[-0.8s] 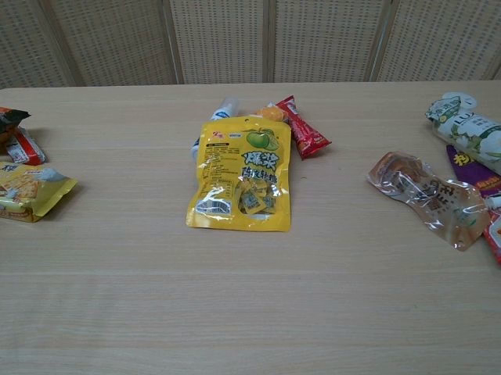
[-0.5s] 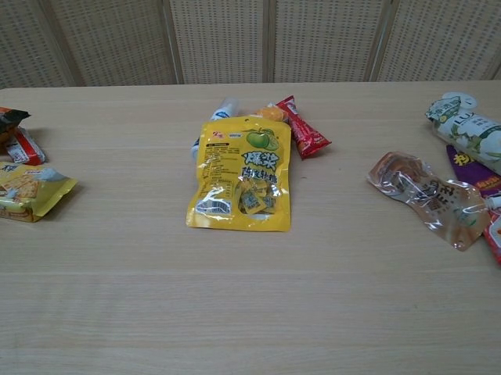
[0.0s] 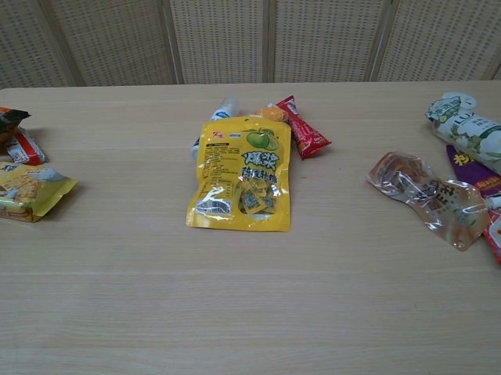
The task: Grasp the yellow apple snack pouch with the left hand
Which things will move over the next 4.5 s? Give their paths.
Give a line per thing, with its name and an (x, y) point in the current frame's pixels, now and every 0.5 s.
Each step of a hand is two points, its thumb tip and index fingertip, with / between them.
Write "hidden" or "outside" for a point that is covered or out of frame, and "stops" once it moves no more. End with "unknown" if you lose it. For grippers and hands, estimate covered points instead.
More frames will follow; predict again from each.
yellow apple snack pouch: (241, 173) (241, 173) (241, 173) (241, 173) (241, 173) (241, 173) (239, 172) (239, 126) (239, 79) (240, 42)
five-fingered robot hand: outside (68, 138)/(145, 55) (111, 149)/(194, 92) (157, 168)/(242, 137) (185, 184)/(266, 161) (196, 187)/(276, 177) (200, 180)/(270, 188) (202, 137)/(265, 136) (204, 94)/(259, 83) (206, 60)/(255, 41)

